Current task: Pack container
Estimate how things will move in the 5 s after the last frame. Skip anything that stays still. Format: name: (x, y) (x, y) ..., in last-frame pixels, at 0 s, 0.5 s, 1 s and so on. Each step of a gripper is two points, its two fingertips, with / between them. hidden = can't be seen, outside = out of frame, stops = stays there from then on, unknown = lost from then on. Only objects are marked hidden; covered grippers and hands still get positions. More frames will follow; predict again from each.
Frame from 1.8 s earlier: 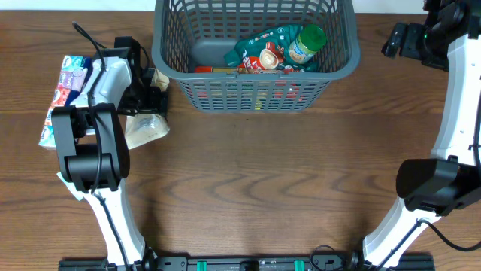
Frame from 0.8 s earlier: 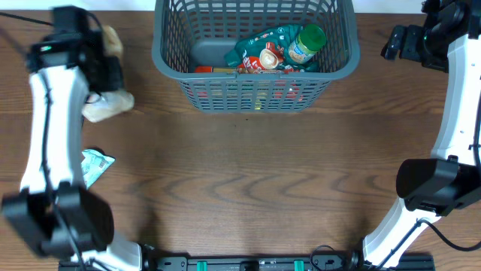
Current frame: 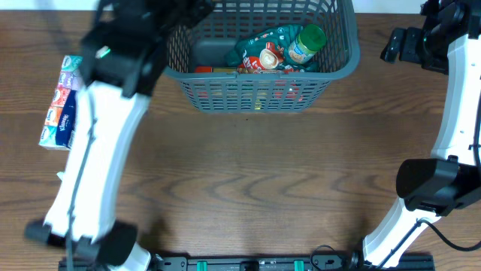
beige plastic pouch: hidden (234, 18) (231, 38) (229, 47) stops
blue tissue multipack: (68, 102) (68, 102) (68, 102) (68, 102) (68, 102) (68, 102) (68, 102) (68, 102) (68, 102) (79, 78) (89, 53)
left gripper: (210, 6)/(194, 2) (242, 26)/(228, 12) (240, 48)/(222, 30) (196, 49)/(174, 38) (121, 42)/(92, 42) (50, 58)/(15, 56) (76, 74)/(46, 70) (83, 84)/(54, 79) (84, 90)/(57, 84) (97, 66)/(68, 61) (110, 42)/(79, 38)

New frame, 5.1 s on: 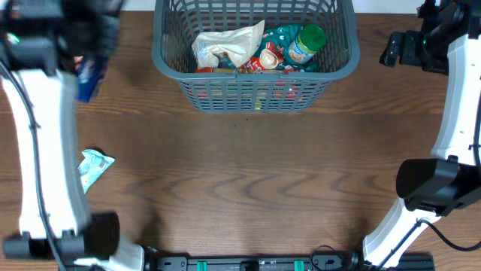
blue tissue multipack: (92, 48) hidden (240, 18) (238, 34) stops
small mint-green packet: (86, 173) (86, 173) (86, 173) (86, 173) (86, 173) (86, 173) (86, 173) (86, 173) (87, 174) (94, 176) (96, 158)
left gripper: (113, 38)/(81, 33) (234, 12)/(214, 2) (248, 32)/(239, 6) (243, 48)/(236, 18) (226, 39)/(215, 11) (133, 52)/(112, 36) (75, 125)/(51, 108) (87, 173)/(62, 152) (103, 185)/(81, 162) (102, 185)/(87, 167) (99, 161)/(88, 147)

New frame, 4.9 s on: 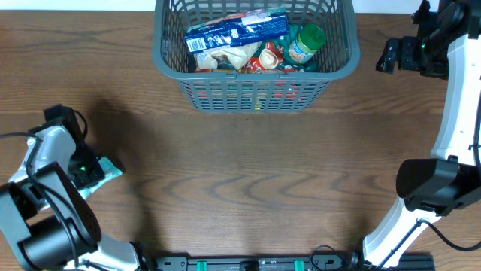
small mint-green packet: (95, 178) (100, 80) (141, 19) (233, 15) (228, 39) (214, 60) (206, 70) stops
left gripper: (99, 179)/(87, 166) (99, 87)/(89, 72) (136, 30)/(127, 14) (227, 26)/(218, 12) (224, 46)/(216, 32) (221, 63)/(207, 51) (213, 59)/(196, 44) (173, 51)/(153, 38) (110, 60)/(81, 60) (132, 111)/(95, 109) (139, 137)/(84, 138)
right gripper: (380, 69)/(419, 72) (380, 69)/(419, 72) (380, 69)/(419, 72) (380, 69)/(419, 72) (380, 68)/(419, 71) (380, 67)/(419, 71) (387, 45)/(423, 49) (376, 18)/(411, 20) (394, 47)/(430, 51) (366, 86)/(403, 92) (347, 152)/(384, 158)

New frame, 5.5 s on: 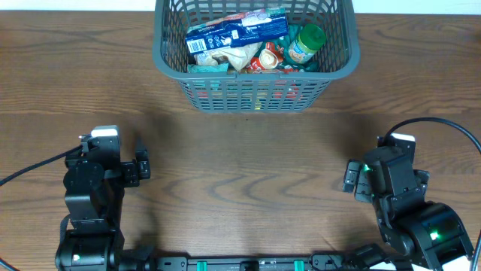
left gripper: (141, 142)/(84, 142) (141, 142)/(84, 142) (141, 142)/(84, 142) (141, 142)/(84, 142) (141, 142)/(84, 142) (141, 142)/(84, 142) (146, 145)/(92, 144) (159, 153)/(109, 149) (169, 159)/(124, 152) (177, 159)/(134, 151) (177, 159)/(134, 151)
right gripper: (348, 175)/(386, 181) (352, 170)/(392, 170) (349, 159)/(395, 157) (335, 155)/(384, 160) (330, 155)/(380, 156) stops

